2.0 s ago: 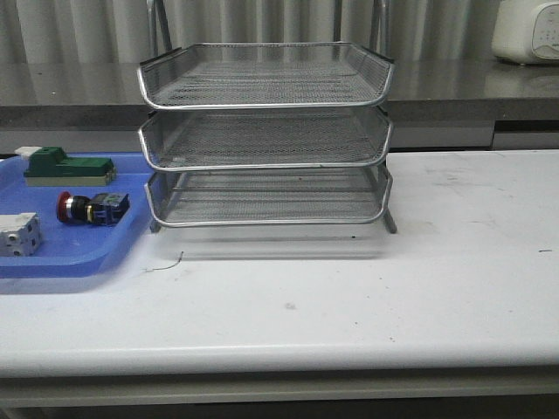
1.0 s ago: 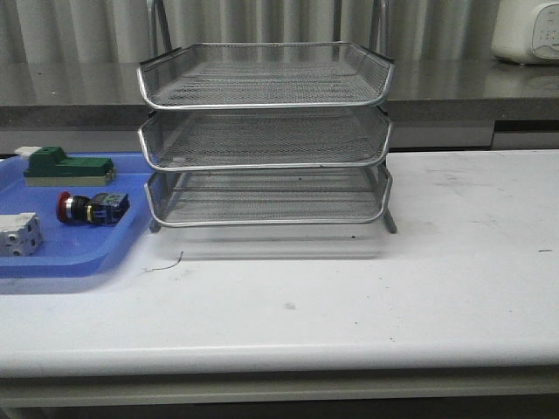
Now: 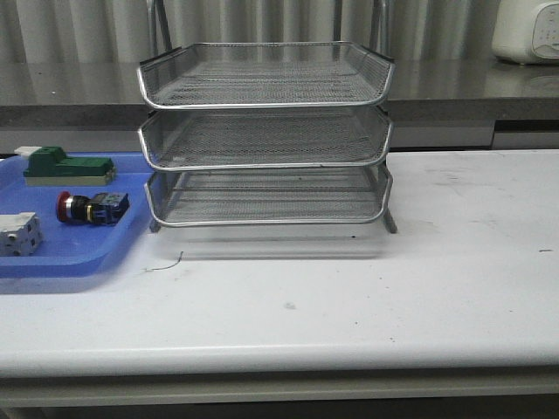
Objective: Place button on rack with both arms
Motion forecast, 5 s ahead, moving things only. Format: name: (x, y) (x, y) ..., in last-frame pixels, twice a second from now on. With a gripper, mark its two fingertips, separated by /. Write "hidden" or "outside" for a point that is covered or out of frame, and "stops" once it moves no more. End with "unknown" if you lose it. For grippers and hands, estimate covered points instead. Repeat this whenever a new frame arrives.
silver mesh rack tray: (266, 138) (266, 138) (266, 138) (266, 138) (266, 138) (266, 138) (264, 137) (263, 148) (260, 170) (258, 182) (257, 183)
robot's right gripper: outside outside outside (534, 140)/outside (420, 133)/(442, 159) (376, 137)/(392, 159) (362, 146)/(368, 154) (367, 165)/(372, 172) (389, 226)/(395, 234) (386, 234)/(410, 267) (478, 119)/(483, 128)

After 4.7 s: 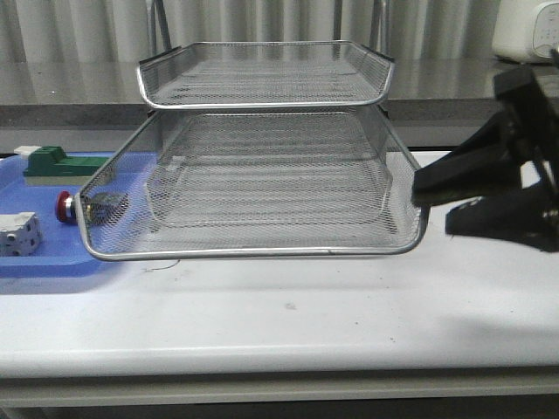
robot's left gripper: outside outside outside outside outside outside outside (22, 152)/(51, 170) (54, 192)/(80, 213) (77, 202)/(101, 225) (88, 202)/(108, 226)
robot's right gripper: (422, 186)/(446, 226) (521, 37)/(521, 37) outside outside stops

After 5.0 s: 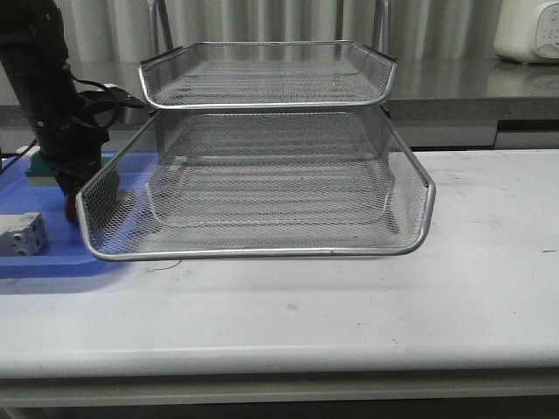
red push button switch: (100, 207) (102, 206) (82, 197) (32, 91) (107, 33) (222, 96) (254, 162) (254, 175) stops
robot's left gripper: (88, 202)/(108, 226) (99, 211)/(109, 222) (79, 199)/(89, 208) (1, 108)/(16, 111) (88, 19)/(102, 21) (252, 112)/(266, 119) (252, 179)/(269, 189) (257, 140)/(287, 152) (168, 75)/(188, 83) outside outside

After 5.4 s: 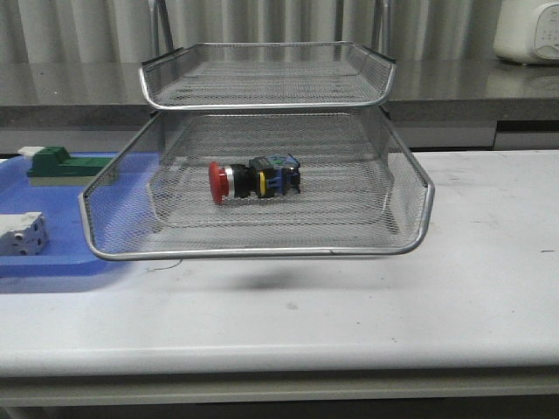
red push button switch: (254, 178) (254, 178) (254, 178) (254, 178) (254, 178) (254, 178) (258, 164) (261, 147) (262, 137) (263, 133) (263, 133)
silver mesh rack tray: (257, 183) (257, 183) (257, 183) (257, 183) (257, 183) (257, 183) (260, 171) (263, 156) (264, 146) (265, 141) (265, 141)
robot's right gripper: outside outside outside outside (281, 192)/(281, 192) (207, 317)/(207, 317) (228, 273)/(228, 273) (250, 209)/(250, 209) (256, 196)/(256, 196) (426, 54)/(426, 54) outside

